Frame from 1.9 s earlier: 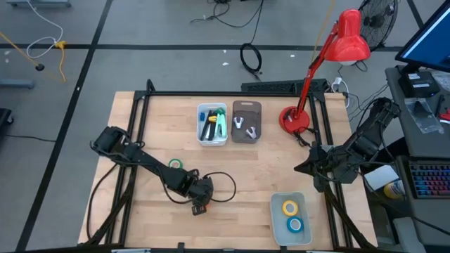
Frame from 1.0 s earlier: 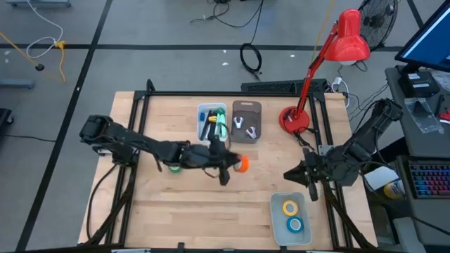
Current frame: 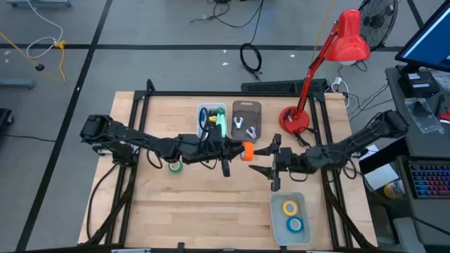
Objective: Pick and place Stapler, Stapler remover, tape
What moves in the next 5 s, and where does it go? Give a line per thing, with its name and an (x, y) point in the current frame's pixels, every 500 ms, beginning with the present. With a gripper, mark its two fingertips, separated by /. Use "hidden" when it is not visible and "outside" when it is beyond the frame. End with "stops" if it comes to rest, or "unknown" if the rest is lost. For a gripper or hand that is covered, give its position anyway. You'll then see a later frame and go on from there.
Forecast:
orange tape roll: (247, 151) (247, 149) (250, 146) (255, 142) (263, 154) (278, 191) (287, 209) (284, 212) (279, 209) stops
robot's left gripper: (248, 143)/(249, 145) (248, 141)/(248, 143) (248, 139)/(249, 141) (246, 130)/(250, 142) (229, 131)/(234, 146) (217, 145)/(222, 158) (214, 153)/(219, 164) stops
robot's right gripper: (250, 165)/(250, 153) (245, 162)/(245, 153) (245, 158)/(245, 156) (245, 155)/(246, 153) (260, 151)/(261, 149) (280, 200)/(280, 198) (290, 218)/(290, 216) (284, 218)/(284, 217) (277, 213)/(277, 212) (280, 209)/(281, 208) (283, 207)/(283, 206)

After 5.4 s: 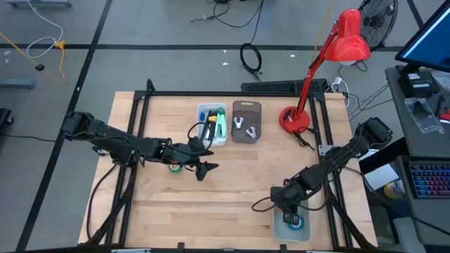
robot's left gripper: (214, 153)/(219, 165) (215, 153)/(220, 165) (215, 164)/(217, 177) (200, 170)/(205, 181) (205, 170)/(210, 181) (211, 170)/(215, 180) (212, 164)/(217, 173) (203, 163)/(210, 172) (202, 162)/(210, 170) (199, 162)/(207, 169) (177, 159)/(186, 168)
robot's right gripper: (284, 213)/(285, 209) (288, 215)/(288, 211) (286, 197)/(286, 195) (296, 173)/(296, 173) (305, 159)/(305, 159) (307, 167)/(307, 167) (300, 160)/(300, 160) (302, 156)/(302, 156) (291, 161)/(291, 161) (293, 151)/(293, 151) (288, 152)/(288, 152)

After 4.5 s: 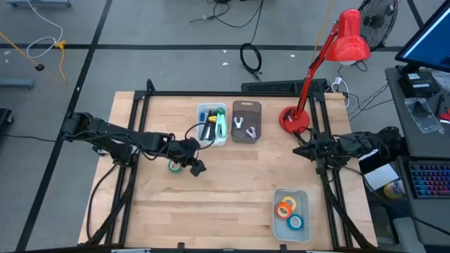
green tape roll: (175, 166) (175, 166) (175, 166) (178, 166) hidden hidden hidden (245, 161) (251, 164) stops
robot's left gripper: (199, 162)/(207, 169) (177, 159)/(186, 168) (175, 158)/(185, 167) (175, 164)/(186, 171) (180, 169)/(188, 176) (190, 173)/(191, 174) (228, 157)/(228, 157) (237, 157)/(237, 157) (254, 166)/(254, 167) stops
robot's right gripper: (293, 151)/(293, 151) (288, 152)/(288, 152) (286, 153)/(286, 153) (286, 153)/(286, 153) (286, 153)/(286, 153) (286, 153)/(286, 153) (284, 150)/(284, 149) (272, 156)/(270, 148) (262, 158)/(261, 148) (256, 161)/(255, 149) (251, 162)/(250, 152)

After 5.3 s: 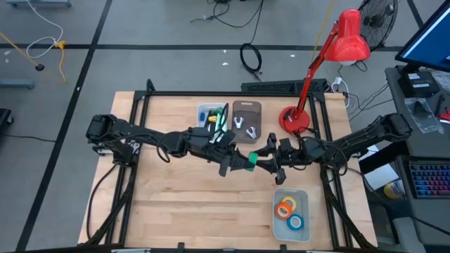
green tape roll: (252, 162) (252, 163) (253, 166) (272, 179) (286, 217) (285, 229) (284, 229) stops
robot's left gripper: (255, 165)/(255, 165) (255, 162)/(255, 164) (249, 164)/(247, 166) (246, 159)/(245, 162) (247, 159)/(247, 162) (240, 163)/(239, 166) (219, 161)/(218, 164) (215, 162)/(214, 165) (214, 163)/(212, 166) (205, 162)/(202, 166) (203, 165)/(200, 169)
robot's right gripper: (251, 161)/(250, 154) (250, 160)/(250, 159) (252, 161)/(252, 160) (272, 174)/(272, 173) (288, 216)/(287, 215) (287, 227)/(287, 225) (287, 220)/(287, 219) (287, 226)/(289, 221) (281, 219)/(282, 215) (285, 191)/(284, 190) (289, 181)/(288, 180)

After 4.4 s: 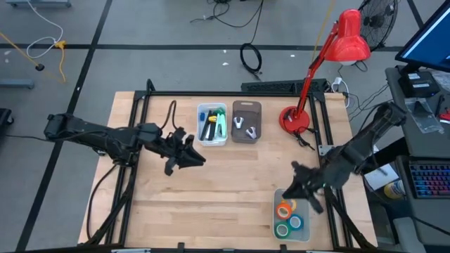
robot's left gripper: (206, 160)/(204, 164) (202, 166)/(200, 170) (204, 162)/(201, 166) (189, 150)/(186, 155) (176, 147)/(174, 152) (179, 152)/(177, 156) (179, 152)/(177, 156) (182, 150)/(181, 154) stops
robot's right gripper: (283, 199)/(283, 197) (291, 179)/(291, 178) (282, 172)/(281, 171) (295, 161)/(294, 160) (299, 157)/(298, 156) (293, 162)/(293, 161) (288, 152)/(288, 151) (285, 150)/(284, 149) (283, 151)/(282, 151) stops

